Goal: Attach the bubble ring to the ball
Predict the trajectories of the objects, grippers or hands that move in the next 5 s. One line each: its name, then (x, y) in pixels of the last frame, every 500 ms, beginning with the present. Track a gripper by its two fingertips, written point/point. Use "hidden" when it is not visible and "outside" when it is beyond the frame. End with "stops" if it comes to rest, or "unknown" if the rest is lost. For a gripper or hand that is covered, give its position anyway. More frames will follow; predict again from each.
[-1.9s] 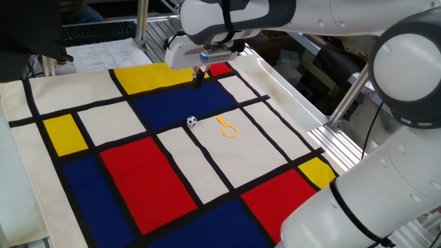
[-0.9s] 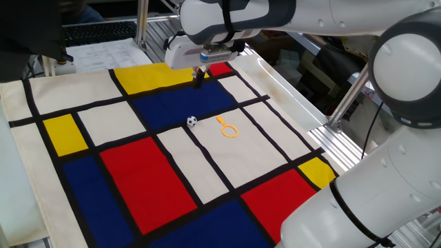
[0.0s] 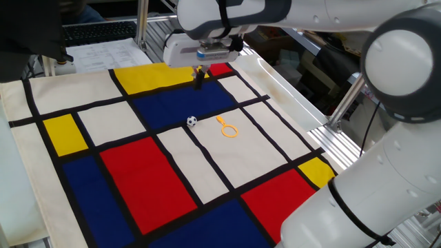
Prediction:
gripper: (196, 89)/(196, 89) (197, 90)/(197, 90) (201, 87)/(201, 87) (205, 83)/(205, 83) (205, 83)/(205, 83) (205, 83)/(205, 83) (205, 83)/(205, 83) (206, 86)/(206, 86) (210, 90)/(210, 90) (211, 92)/(211, 92) (211, 94)/(211, 94)

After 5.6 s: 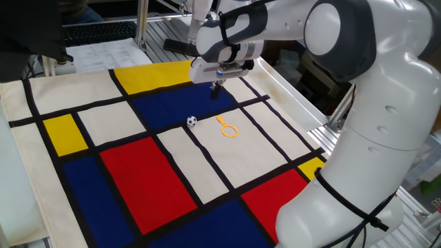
gripper: (213, 99)/(213, 99) (215, 99)/(215, 99) (215, 100)/(214, 100) (215, 100)/(215, 100) (216, 101)/(216, 101) (220, 111)/(220, 111) (221, 113)/(221, 113) (225, 118)/(225, 118) stops

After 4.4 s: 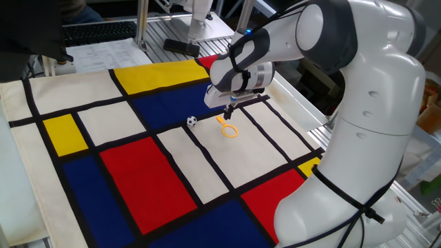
gripper: (226, 119)/(226, 119) (227, 119)/(227, 119) (224, 121)/(224, 121) (224, 121)/(224, 121) (224, 121)/(224, 121) (224, 121)/(224, 121) (224, 121)/(224, 121) (224, 121)/(224, 121) (224, 121)/(224, 121) (233, 118)/(214, 123) (232, 120)/(214, 125)

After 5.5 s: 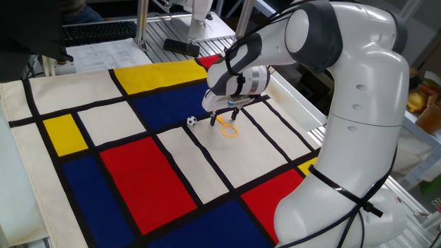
gripper: (231, 120)/(213, 125) (231, 120)/(213, 125) (230, 121)/(212, 126) (230, 121)/(212, 126) (230, 121)/(212, 126) (230, 121)/(212, 126) (230, 121)/(212, 126) (230, 121)/(212, 126) (230, 121)/(212, 126) (230, 121)/(213, 126) (224, 121)/(222, 121)

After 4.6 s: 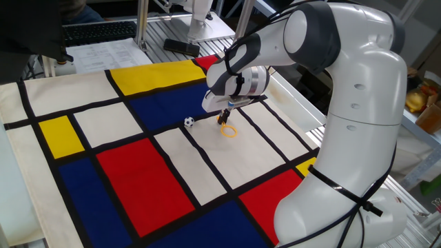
orange bubble ring: (227, 127) (229, 124) (229, 122) (229, 122) (228, 122) (225, 119) (222, 116) (219, 113) (216, 111) (214, 109) (213, 108)
gripper: (223, 123)/(220, 124) (225, 119)/(223, 119) (225, 118)/(224, 118) (224, 118)/(223, 118) (224, 118)/(222, 118) (223, 116)/(221, 116) (221, 112)/(219, 112) (219, 109)/(218, 108) (218, 108)/(216, 107) stops

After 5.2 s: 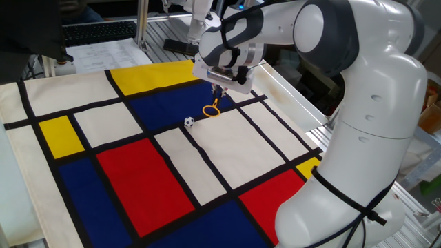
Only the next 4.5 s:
orange bubble ring: (212, 107) (211, 108) (210, 108) (205, 110) (200, 111) (195, 113) (191, 114) stops
gripper: (216, 105)/(214, 104) (215, 105)/(213, 105) (215, 106)/(213, 105) (209, 108)/(208, 107) (204, 110)/(202, 109) (201, 110)/(199, 110) (196, 112)/(194, 111) stops

